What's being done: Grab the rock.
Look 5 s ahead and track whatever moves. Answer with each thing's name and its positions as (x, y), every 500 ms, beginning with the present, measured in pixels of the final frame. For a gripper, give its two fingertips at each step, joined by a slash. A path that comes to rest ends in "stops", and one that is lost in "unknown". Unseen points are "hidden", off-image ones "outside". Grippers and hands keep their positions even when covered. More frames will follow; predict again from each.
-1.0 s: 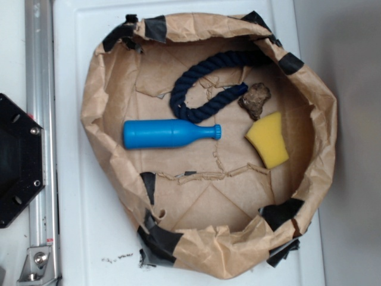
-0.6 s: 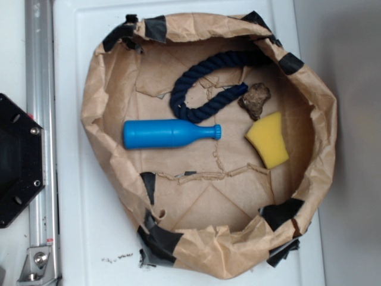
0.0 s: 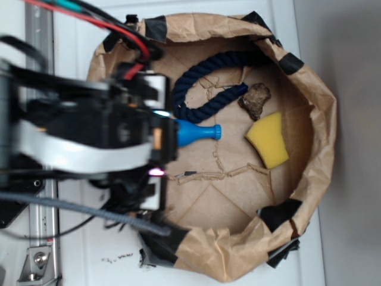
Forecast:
yellow sponge: (268, 140) (268, 140) (268, 140) (268, 140) (268, 140) (272, 143) (276, 146) (279, 148) stops
black robot gripper: (158, 92)/(155, 192) (216, 73)/(206, 158) (229, 67)/(218, 141) (240, 67)/(225, 135) (248, 70)/(229, 136) (240, 71)/(223, 142) (233, 72)/(218, 148) (225, 73)/(214, 156) (226, 75)/(215, 165) (234, 77)/(222, 159) (247, 79)/(234, 150)

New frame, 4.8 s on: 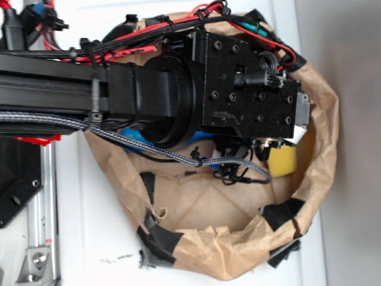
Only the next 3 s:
black robot gripper: (244, 80)/(232, 152) (252, 78)/(238, 148) (261, 75)/(243, 144) (262, 75)/(245, 144) (266, 76)/(250, 143) (264, 74)/(248, 143) (248, 74)/(234, 165)

